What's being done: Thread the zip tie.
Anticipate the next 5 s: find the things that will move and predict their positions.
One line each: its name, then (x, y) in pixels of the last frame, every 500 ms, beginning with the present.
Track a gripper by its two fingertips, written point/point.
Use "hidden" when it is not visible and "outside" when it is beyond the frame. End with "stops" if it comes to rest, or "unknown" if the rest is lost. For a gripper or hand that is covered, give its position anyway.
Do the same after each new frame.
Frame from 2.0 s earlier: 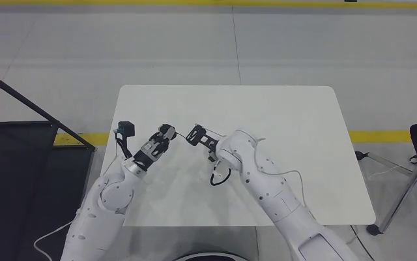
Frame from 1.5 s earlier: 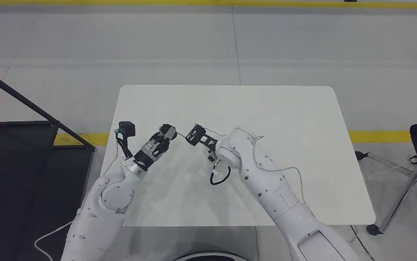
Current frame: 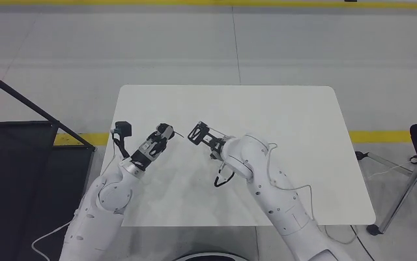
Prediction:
robot's right gripper: (212, 146)/(212, 145) (210, 143)/(210, 143) (209, 141)/(209, 141) (208, 145)/(208, 145) (207, 147)/(207, 146) (207, 148)/(208, 145) (207, 148)/(208, 145) (207, 148)/(208, 145) (208, 151)/(212, 144) (210, 157)/(214, 147) (212, 156)/(213, 151)

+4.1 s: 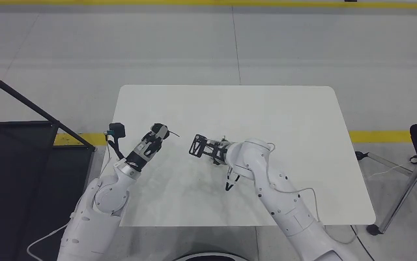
black bundle with a thin tail: (160, 131) (160, 131) (160, 131) (160, 131) (160, 131) (160, 131) (160, 131) (160, 131) (160, 131) (156, 130) (147, 128)
robot's left gripper: (166, 125)/(166, 125) (166, 125)/(166, 125) (166, 125)/(166, 125) (166, 125)/(166, 125) (166, 125)/(166, 125) (166, 125)/(166, 125) (166, 125)/(166, 125) (166, 125)/(166, 125) (166, 125)/(166, 125) (162, 124)/(162, 124) (151, 122)/(151, 122)
robot's right gripper: (209, 155)/(214, 144) (210, 157)/(214, 147) (212, 154)/(213, 153) (212, 149)/(212, 149) (212, 147)/(212, 147) (209, 147)/(209, 147) (209, 148)/(209, 147) (207, 150)/(209, 145) (207, 150)/(209, 144) (204, 148)/(211, 136) (195, 158)/(216, 126)

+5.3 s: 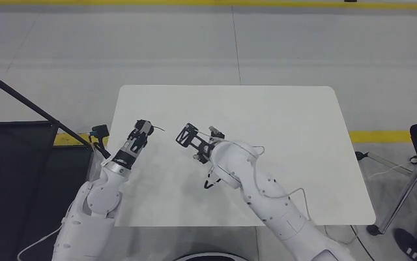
black bundle with a thin tail: (145, 128) (136, 127) (136, 127) (136, 127) (136, 127) (138, 127) (140, 127) (155, 126) (159, 126) (169, 132) (182, 139)
robot's left gripper: (149, 121)/(149, 121) (139, 119)/(140, 119) (140, 119)/(140, 119) (139, 119)/(139, 119) (139, 119)/(140, 118) (139, 118)/(139, 118) (141, 119)/(142, 119) (161, 120)/(161, 120) (165, 120)/(165, 120) (178, 130)/(178, 130) (192, 140)/(192, 140)
robot's right gripper: (193, 159)/(216, 128) (194, 146)/(209, 131) (196, 144)/(206, 135) (196, 144)/(205, 136) (196, 145)/(205, 138) (200, 140)/(200, 140) (200, 131)/(200, 131) (208, 130)/(208, 130) (211, 134)/(211, 133) (207, 137)/(207, 136) (206, 157)/(206, 156)

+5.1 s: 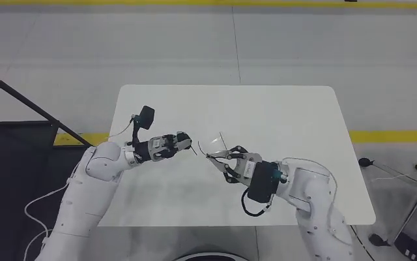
black bundle with a thin tail: (184, 141) (190, 144) (194, 147) (194, 147) (194, 147) (194, 147) (194, 148) stops
thin black zip tie: (206, 154) (201, 159) (198, 158) (199, 156) (200, 153) (200, 151) (201, 148) (203, 144) (206, 141) (207, 140) (205, 145)
robot's left gripper: (192, 140)/(192, 140) (198, 143)/(198, 143) (202, 147)/(202, 147) (202, 147)/(202, 147) (202, 147)/(202, 147) (202, 147)/(202, 147) (203, 148)/(203, 148) (203, 148)/(204, 149) (204, 149)/(204, 150) (205, 151)/(205, 152) (205, 153)/(205, 153)
robot's right gripper: (206, 157)/(206, 156) (197, 161)/(198, 160) (194, 158)/(194, 158) (196, 156)/(196, 156) (196, 153)/(196, 153) (197, 151)/(197, 150) (197, 147)/(198, 147) (201, 143)/(201, 142) (205, 139)/(205, 139) stops

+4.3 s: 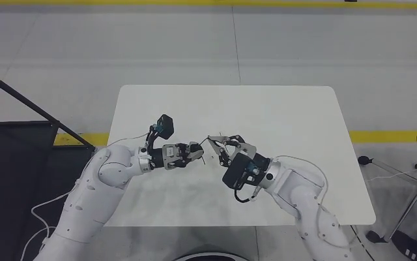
thin black zip tie: (208, 138) (206, 143) (203, 148) (201, 153) (199, 156) (197, 159) (200, 155) (205, 149) (209, 142) (208, 143) (202, 152)
robot's right gripper: (207, 138)/(207, 137) (208, 139)/(208, 139) (203, 146)/(204, 146) (199, 156)/(199, 156) (194, 166)/(195, 165) (193, 166)/(193, 166) (198, 156)/(198, 156) (204, 148)/(205, 148) (208, 143)/(209, 142) (207, 145)/(207, 144) (199, 156)/(199, 156)

